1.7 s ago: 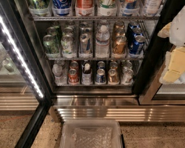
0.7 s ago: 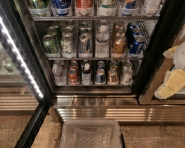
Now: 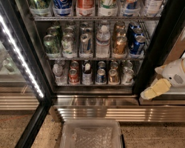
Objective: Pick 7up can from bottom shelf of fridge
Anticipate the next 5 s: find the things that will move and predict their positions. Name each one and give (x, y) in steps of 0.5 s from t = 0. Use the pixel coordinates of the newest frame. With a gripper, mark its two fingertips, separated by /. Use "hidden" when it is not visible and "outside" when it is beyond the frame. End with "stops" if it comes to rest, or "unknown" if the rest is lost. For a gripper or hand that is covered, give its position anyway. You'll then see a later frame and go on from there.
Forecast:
robot gripper with yellow fingers: (142, 96)/(156, 70) (136, 97)/(148, 74) (131, 98)/(140, 78) (126, 97)/(136, 78) (122, 96)/(132, 79) (119, 94)/(131, 77) (119, 91)/(133, 74) (119, 88)/(134, 72) (118, 88)/(134, 70) (118, 87)/(134, 68) (117, 86)/(134, 68)

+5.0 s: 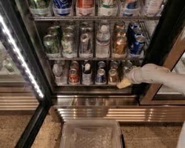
silver 7up can: (127, 77) (127, 77) (127, 77) (127, 77) (127, 77) (127, 76) (126, 76) (126, 76) (126, 74) (125, 73) (126, 72)
robot gripper with yellow fingers: (117, 86)/(134, 68) (117, 87)/(134, 68) (116, 87)/(133, 69) (116, 86)/(133, 69) (117, 83)/(131, 70) (120, 80)/(129, 71) (121, 79)/(128, 72) (121, 79)/(128, 71) (120, 77)/(128, 69) (120, 75)/(128, 67) (120, 74)/(129, 65)

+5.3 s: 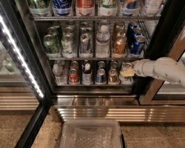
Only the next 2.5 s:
silver 7up can: (126, 72) (126, 76) (127, 81) (125, 90) (123, 96) (113, 100)
silver and green 7up can: (126, 68) (127, 72) (127, 76) stops
silver and green 7up can: (125, 61) (125, 64) (126, 68) stops
robot gripper with yellow fingers: (121, 73)/(129, 64) (122, 78)/(131, 69) (124, 83)/(132, 73) (125, 90)/(133, 79) (125, 96)/(130, 85) (115, 100)/(120, 88)

